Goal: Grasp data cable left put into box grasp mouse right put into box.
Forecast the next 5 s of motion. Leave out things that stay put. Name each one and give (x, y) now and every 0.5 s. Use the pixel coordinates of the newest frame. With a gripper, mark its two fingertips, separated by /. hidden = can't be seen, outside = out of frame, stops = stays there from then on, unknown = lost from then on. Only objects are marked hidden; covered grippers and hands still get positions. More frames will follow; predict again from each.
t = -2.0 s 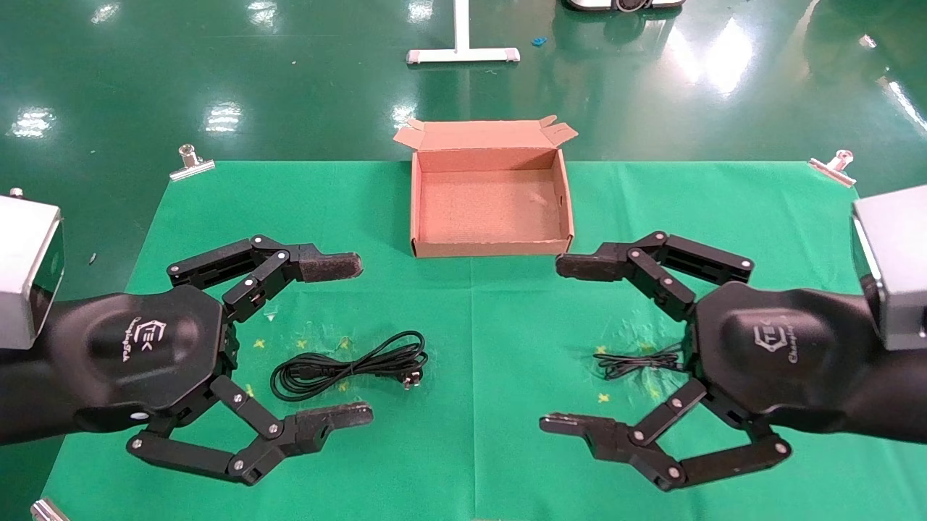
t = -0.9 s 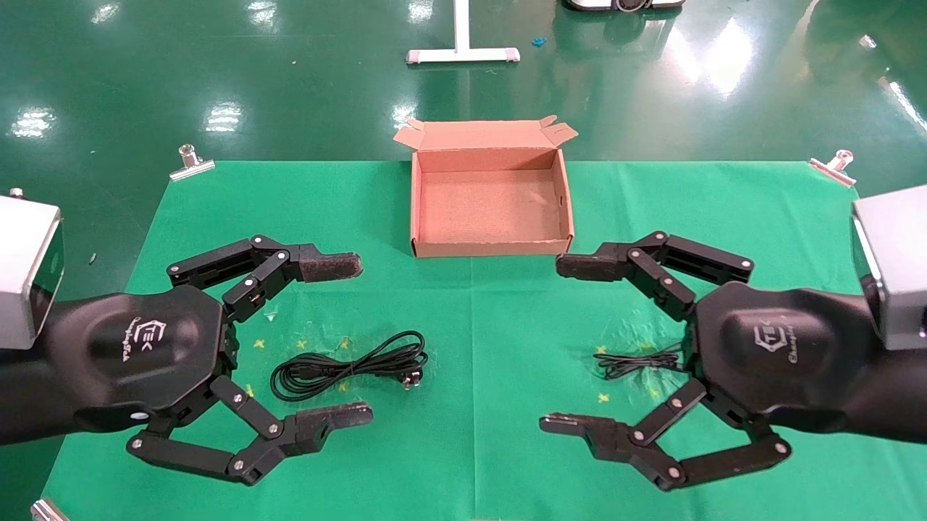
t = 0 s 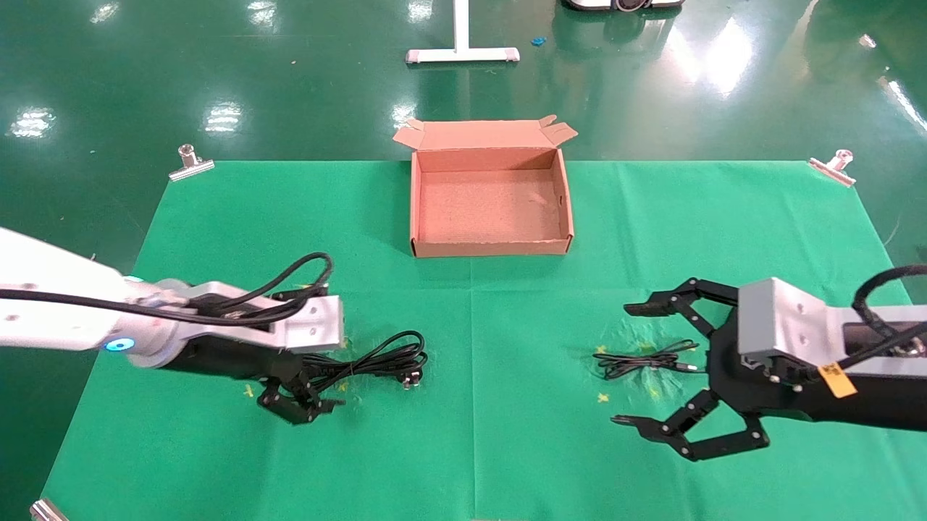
coiled black power cable: (349, 368) (349, 368) (349, 368) (349, 368) (349, 368) (349, 368) (349, 368) (350, 360) (360, 328) (384, 257) (416, 224)
black wired mouse: (707, 333) (707, 333) (707, 333) (707, 333) (707, 333) (707, 333) (707, 333) (707, 332) (712, 318) (725, 288) (733, 245)
robot's left gripper: (332, 404)/(336, 339) (345, 389)/(345, 330) (346, 387)/(345, 329) (346, 387)/(345, 329) (346, 387)/(345, 329) (346, 386)/(346, 330) (348, 380)/(348, 337) (351, 369)/(351, 349) (351, 362)/(351, 354) (372, 302)/(371, 294) (457, 197)/(455, 189)
robot's right gripper: (630, 411)/(639, 328) (647, 413)/(655, 330) (663, 415)/(672, 340) (654, 384)/(667, 324) (645, 381)/(660, 327) (647, 382)/(662, 329) (646, 378)/(658, 333) (645, 368)/(652, 343) (646, 359)/(648, 352) (667, 303)/(669, 299) (731, 162)/(734, 159)

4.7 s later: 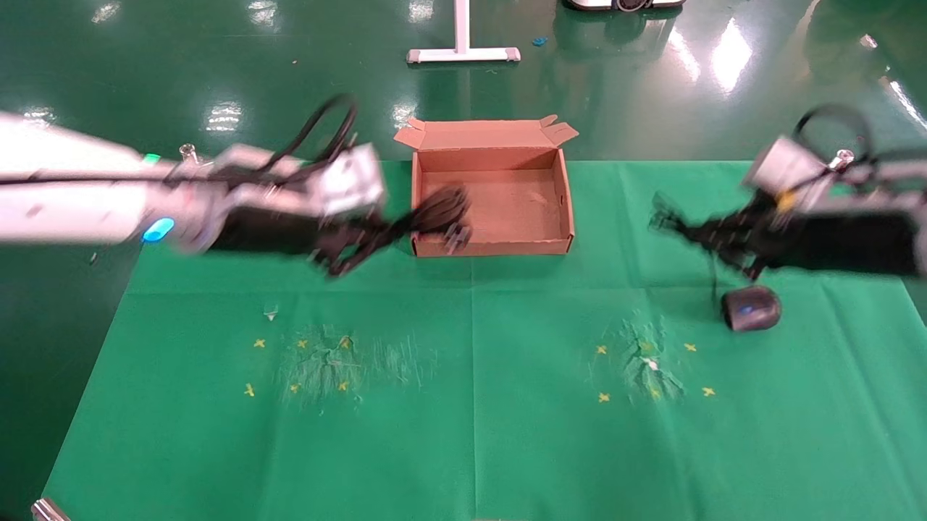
coiled black power cable: (394, 229) (431, 221) (468, 214) (476, 213) stops
black wired mouse: (730, 276) (735, 224) (741, 172) (646, 169) (526, 179) (496, 190) (504, 205) stops
robot's left gripper: (401, 247)/(400, 238) (473, 197)/(472, 190) (468, 178)/(466, 168) (343, 128)/(332, 102) (321, 135)/(300, 89) (319, 140)/(295, 84) (319, 141)/(295, 84) (320, 141)/(295, 85) (320, 141)/(295, 85) (321, 144)/(297, 88) (358, 207)/(333, 157)
robot's right gripper: (691, 242)/(693, 239) (754, 135)/(757, 131) (768, 107)/(772, 103) (684, 50)/(688, 46) (537, 100)/(539, 95) (530, 147)/(532, 143) (531, 150)/(536, 141) (521, 188)/(536, 162) (514, 241)/(539, 194) (520, 290)/(546, 224) (545, 357)/(562, 263)

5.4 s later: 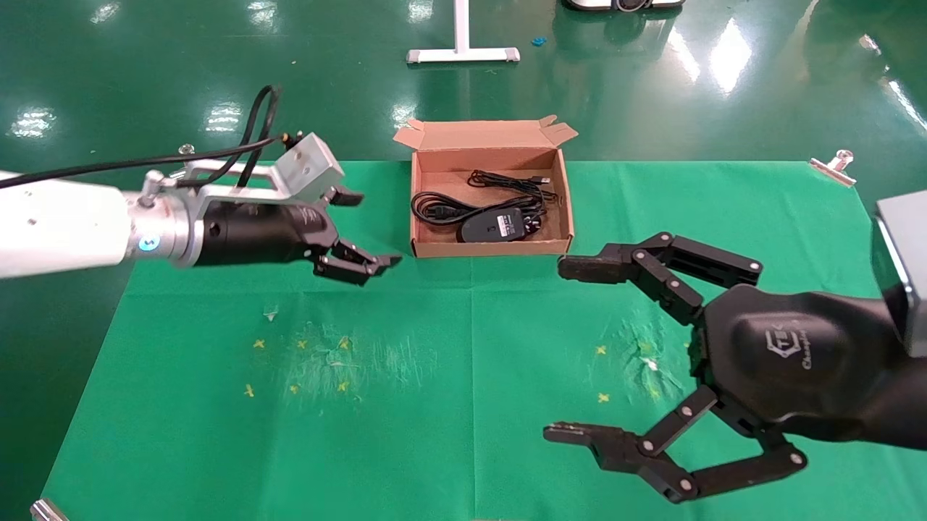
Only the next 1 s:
robot's left gripper: (391, 256)/(365, 207) (408, 298)/(385, 240) (387, 352)/(372, 264)

